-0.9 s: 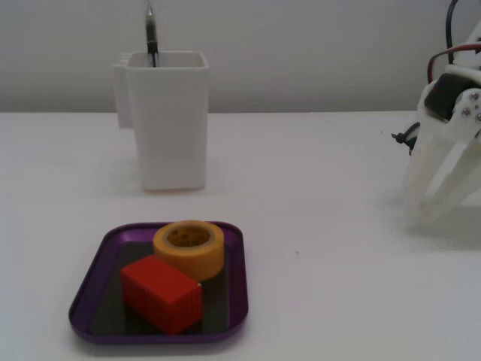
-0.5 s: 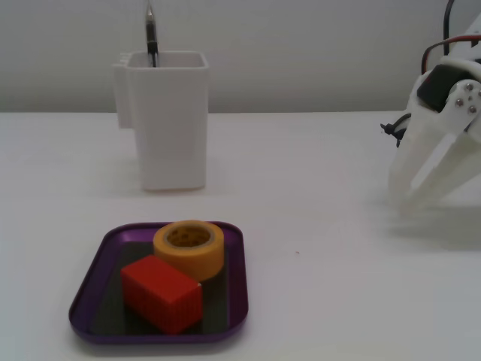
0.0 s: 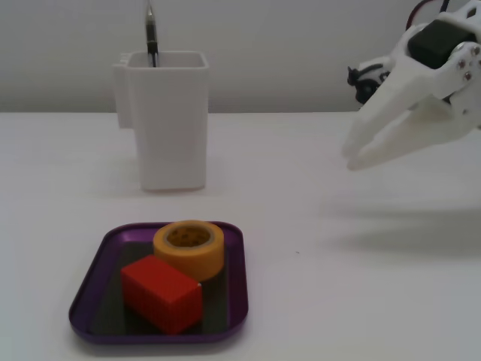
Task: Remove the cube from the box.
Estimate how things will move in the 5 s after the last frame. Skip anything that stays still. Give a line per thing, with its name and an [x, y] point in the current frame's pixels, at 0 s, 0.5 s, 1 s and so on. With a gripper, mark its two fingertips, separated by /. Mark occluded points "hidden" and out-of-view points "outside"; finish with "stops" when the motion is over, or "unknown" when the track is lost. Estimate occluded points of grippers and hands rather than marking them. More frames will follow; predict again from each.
red block: [162, 294] [162, 294] [162, 294] [162, 294] [162, 294] [167, 258] [180, 168] [193, 78] [270, 128] [300, 173] [299, 190]
white robot gripper: [345, 154]/[350, 167] [320, 122]/[344, 145] [287, 111]/[330, 141] [220, 191]/[281, 205] [153, 271]/[233, 268] [122, 281]/[208, 274] [146, 187]/[218, 191] [170, 92]/[228, 109] [249, 137]/[295, 152] [280, 180]/[318, 195] [279, 196]/[315, 211]

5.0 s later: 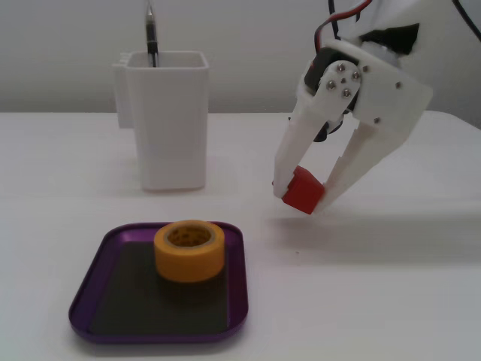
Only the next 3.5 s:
red block: [299, 190] [310, 207] [298, 220] stops
white robot gripper: [279, 196]/[315, 211] [294, 209]/[336, 217] [283, 194]/[329, 214] [310, 141]/[346, 176] [340, 156]/[376, 189] [352, 179]/[391, 205] [373, 191]/[391, 204] [381, 196]/[391, 204]

